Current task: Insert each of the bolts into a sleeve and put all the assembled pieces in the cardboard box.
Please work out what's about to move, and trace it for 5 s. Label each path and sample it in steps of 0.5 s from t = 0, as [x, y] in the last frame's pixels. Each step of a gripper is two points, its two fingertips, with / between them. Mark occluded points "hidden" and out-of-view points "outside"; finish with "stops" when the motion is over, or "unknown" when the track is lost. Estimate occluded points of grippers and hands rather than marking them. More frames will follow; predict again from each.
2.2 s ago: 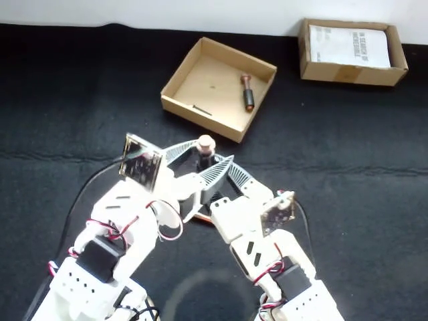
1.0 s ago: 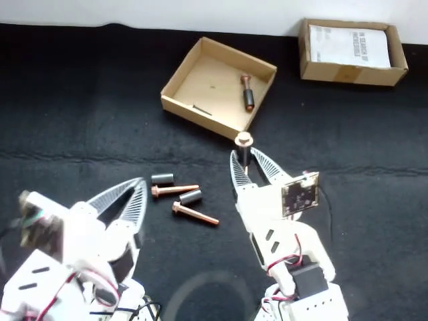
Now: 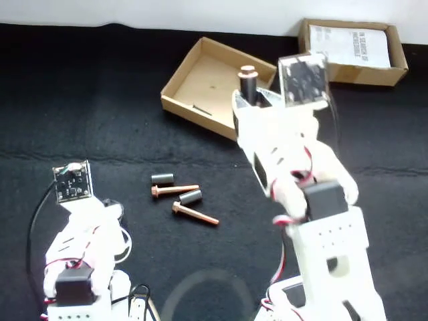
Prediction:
copper bolt: [249, 90] [258, 80] hidden hidden hidden hidden [223, 115] stops
black sleeve: [249, 90] [258, 81] hidden hidden hidden hidden [222, 114] stops
left gripper: [105, 200]/[110, 200] [112, 209]/[117, 209] [113, 214]/[118, 214] [111, 215]/[116, 215] [108, 214]/[113, 214] [105, 212]/[110, 212] [101, 205]/[106, 205] [98, 201]/[104, 201] [98, 201]/[103, 201] [97, 200]/[102, 200] [95, 199]/[101, 199]
right gripper: [236, 91]/[257, 88] [249, 83]/[266, 81] [251, 87]/[266, 85] [226, 112]/[238, 105] [214, 116]/[233, 107] [197, 127]/[217, 116] [164, 173]/[172, 155] [163, 189]/[164, 170] [163, 186]/[163, 170] [163, 186]/[164, 173] [166, 174]/[167, 163]

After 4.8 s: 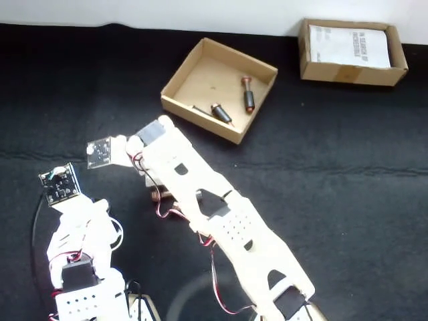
left gripper: [96, 199]/[101, 199] [95, 197]/[101, 197] [93, 195]/[98, 195] [76, 175]/[81, 175] [80, 163]/[88, 163] [104, 164]/[117, 164] [129, 170]/[147, 167] [156, 189]/[173, 181] [160, 193]/[177, 185] stops
right gripper: [163, 185]/[164, 174] [169, 158]/[173, 147] [183, 144]/[189, 132] [206, 178]/[216, 167] [226, 207]/[237, 198] [242, 216]/[253, 208] [257, 225]/[268, 217] [265, 231]/[276, 224] stops

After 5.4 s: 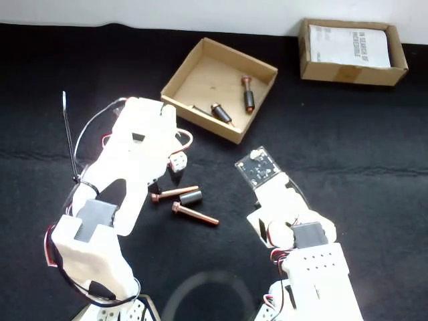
copper bolt: [175, 193] [175, 193] [176, 181] [176, 169] [174, 171] [171, 176] [170, 177] [166, 149] [155, 164] [148, 174] hidden
black sleeve: hidden hidden hidden hidden hidden hidden hidden [245, 171] [230, 176] [216, 180] [216, 180]
left gripper: [160, 191]/[177, 185] [159, 201]/[173, 195] [159, 187]/[174, 179] [160, 173]/[174, 164] [161, 170]/[173, 163] [162, 171]/[172, 166] [165, 167]/[173, 166] [166, 140]/[174, 142] [156, 151]/[165, 153] [150, 158]/[158, 161] [178, 137]/[187, 140]
right gripper: [265, 231]/[276, 224] [265, 231]/[276, 224] [264, 230]/[276, 223] [264, 230]/[275, 223] [262, 226]/[274, 219] [261, 222]/[273, 215] [257, 208]/[269, 202] [242, 176]/[256, 170] [222, 174]/[238, 170] [205, 178]/[223, 175] [206, 177]/[223, 174]

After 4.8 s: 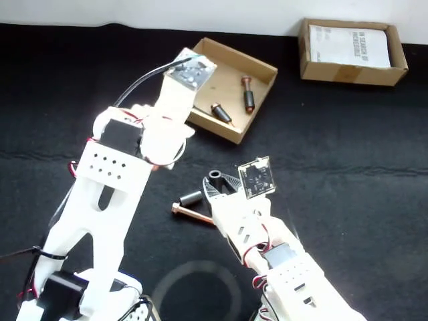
copper bolt: [157, 148] hidden [218, 130] [216, 138] [213, 129] [216, 145] [217, 167] [220, 177] [225, 173] [230, 167] [249, 119]
black sleeve: [215, 180] [217, 179] [219, 175] [219, 175] [219, 175] [219, 175] hidden hidden hidden [230, 168] [249, 120]
left gripper: [156, 135]/[165, 138] [199, 138]/[208, 139] [213, 126]/[222, 127] [211, 134]/[220, 136] [208, 123]/[217, 124] [212, 139]/[221, 141] [213, 162]/[222, 164] [215, 172]/[225, 173] [182, 167]/[199, 170] [147, 161]/[170, 166] [111, 169]/[117, 170]
right gripper: [205, 178]/[222, 175] [207, 176]/[224, 173] [208, 172]/[225, 168] [208, 172]/[225, 168] [208, 172]/[225, 168] [208, 172]/[225, 168] [208, 174]/[225, 170] [211, 174]/[229, 171] [215, 170]/[233, 167] [218, 164]/[237, 162] [237, 114]/[257, 114]

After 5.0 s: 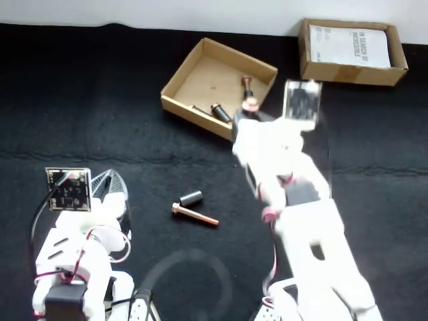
copper bolt: [250, 116] [243, 77] hidden [229, 109] hidden [229, 109] stops
black sleeve: [250, 116] hidden hidden hidden hidden hidden [226, 103] stops
copper bolt: [195, 215] [195, 215] [195, 215] [195, 215] [195, 215] [195, 215] [195, 215] [195, 215] [195, 215] [192, 227] [192, 227]
left gripper: [109, 170]/[114, 170] [70, 164]/[75, 164] [77, 182]/[82, 182] stops
right gripper: [238, 111]/[258, 111] [235, 77]/[251, 75] [225, 100]/[239, 97] [221, 98]/[242, 94] [198, 127]/[219, 118] [199, 181]/[212, 165] [206, 204]/[212, 185] [194, 210]/[196, 190] [189, 208]/[188, 189] [191, 209]/[190, 197] [189, 170]/[191, 158]

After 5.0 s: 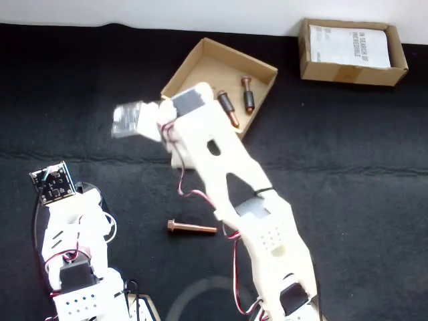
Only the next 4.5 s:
copper bolt: [192, 227] [192, 227] [192, 227] [192, 227] [192, 227] [192, 227] [193, 223] [199, 198] [201, 195] [201, 195]
left gripper: [77, 182]/[82, 182] [97, 187]/[102, 187] [118, 186]/[126, 186] [130, 189]/[146, 190] [149, 216]/[167, 214] [165, 242]/[180, 235] [176, 229]/[183, 219] [181, 198]/[188, 191] [181, 182]/[198, 182] [185, 185]/[204, 185]
right gripper: [189, 170]/[191, 158] [204, 158]/[212, 148] [218, 194]/[229, 184] [235, 205]/[246, 197] [252, 201]/[264, 195] stops

